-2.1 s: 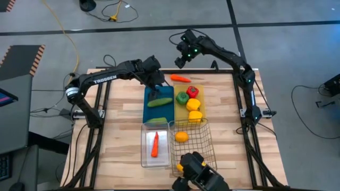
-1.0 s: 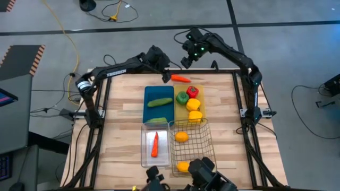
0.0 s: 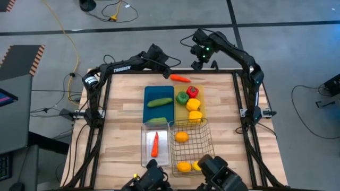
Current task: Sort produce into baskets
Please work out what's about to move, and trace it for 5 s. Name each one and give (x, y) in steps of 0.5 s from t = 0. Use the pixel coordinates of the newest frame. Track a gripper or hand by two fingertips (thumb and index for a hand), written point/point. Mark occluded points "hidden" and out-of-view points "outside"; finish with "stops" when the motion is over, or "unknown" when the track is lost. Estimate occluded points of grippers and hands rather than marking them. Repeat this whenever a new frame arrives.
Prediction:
robot's left gripper: (169, 67)/(173, 71) (170, 67)/(173, 70) (172, 68)/(175, 72) (172, 68)/(175, 72) (172, 68)/(175, 72) (159, 76)/(162, 80) (156, 67)/(159, 72) (154, 69)/(157, 74) (149, 63)/(152, 68) stops
robot's right gripper: (196, 70)/(201, 65) (196, 74)/(198, 67) (184, 71)/(186, 65) (183, 74)/(186, 68) (180, 75)/(183, 69) (176, 71)/(180, 65) (173, 74)/(179, 69) (170, 79)/(176, 74) (173, 82)/(180, 78) (174, 82)/(181, 80) (174, 84)/(182, 82)

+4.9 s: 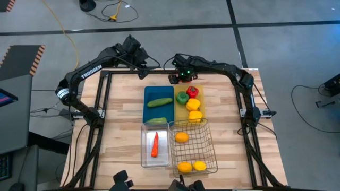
yellow bell pepper: (195, 117) (195, 117) (195, 116) (195, 116) (196, 116) (197, 116) (199, 115) (200, 115) (200, 114) stops
orange fruit: (185, 167) (185, 167) (184, 166) (184, 166) (184, 166) (184, 166) (183, 165) (181, 164) (180, 163) (178, 161) (177, 159)
yellow lemon: (199, 166) (199, 166) (199, 166) (199, 166) (199, 166) (198, 166) (197, 166) (196, 165) (195, 164) (193, 163) (191, 163)

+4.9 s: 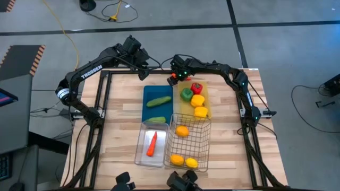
orange fruit: (177, 160) (176, 158) (176, 159) (176, 159) (178, 162) (180, 161) (181, 160) stops
yellow lemon: (191, 163) (190, 161) (191, 162) (191, 163) (192, 166) (194, 164) (195, 162) (195, 162) (198, 160) stops
robot's right gripper: (171, 83)/(178, 79) (171, 82)/(177, 79) (171, 79)/(179, 80) (168, 77)/(175, 80) (167, 73)/(173, 80) (172, 72)/(177, 79) stops

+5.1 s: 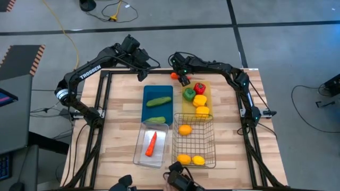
orange carrot: (181, 76) (181, 76) (181, 76) (181, 76) (181, 76) (181, 76) (181, 76) (181, 76) (182, 76) (185, 76) (192, 76)
robot's right gripper: (174, 71)/(177, 79) (176, 71)/(179, 79) (176, 71)/(180, 79) (171, 71)/(179, 74) (171, 71)/(179, 74) (170, 74)/(178, 75) (165, 72)/(173, 74) (168, 73)/(175, 75) (172, 74)/(180, 76) (179, 75)/(187, 77) (185, 76)/(194, 77)

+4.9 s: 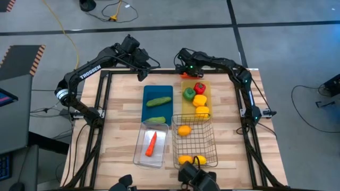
orange carrot: (190, 76) (198, 76) (199, 77) stops
hand on the right: outside outside outside outside outside outside outside (235, 178)/(246, 173) (234, 181)/(243, 179) (232, 179)/(240, 174) (229, 176)/(236, 169)
robot's right gripper: (184, 75)/(192, 77) (190, 77)/(199, 79) (195, 78)/(203, 79) (195, 75)/(204, 75) (190, 74)/(198, 75) (188, 74)/(197, 73) (202, 67)/(210, 62) (215, 76)/(217, 67) (214, 82)/(216, 74) (211, 81)/(211, 73) (210, 80)/(210, 72)

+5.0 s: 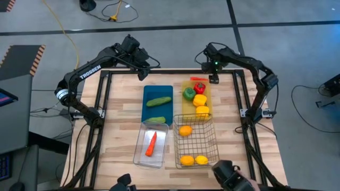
orange carrot: (200, 79) (200, 79) (200, 79) (200, 79) (200, 80) (200, 79) (200, 79) (200, 79) (200, 79) (202, 74) (199, 70)
yellow cutting board: (197, 99) (195, 99) (191, 99) stops
yellow bell pepper: (202, 112) (202, 111) (197, 111) stops
hand on the right: (229, 176)/(236, 169) (226, 176)/(233, 170) (221, 178)/(228, 171) (224, 177)/(232, 171) (226, 177)/(234, 171) (225, 178)/(234, 173) (225, 178)/(233, 172) (225, 178)/(234, 173) (224, 179)/(234, 174) (230, 180)/(239, 176) outside
robot's right gripper: (210, 80)/(210, 72) (209, 82)/(208, 74) (205, 84)/(204, 76) (207, 83)/(207, 75) (209, 83)/(210, 75) (210, 87)/(209, 79) (209, 86)/(209, 79) (208, 86)/(208, 79) (208, 85)/(208, 80) (209, 81)/(209, 79) (212, 70)/(213, 68)

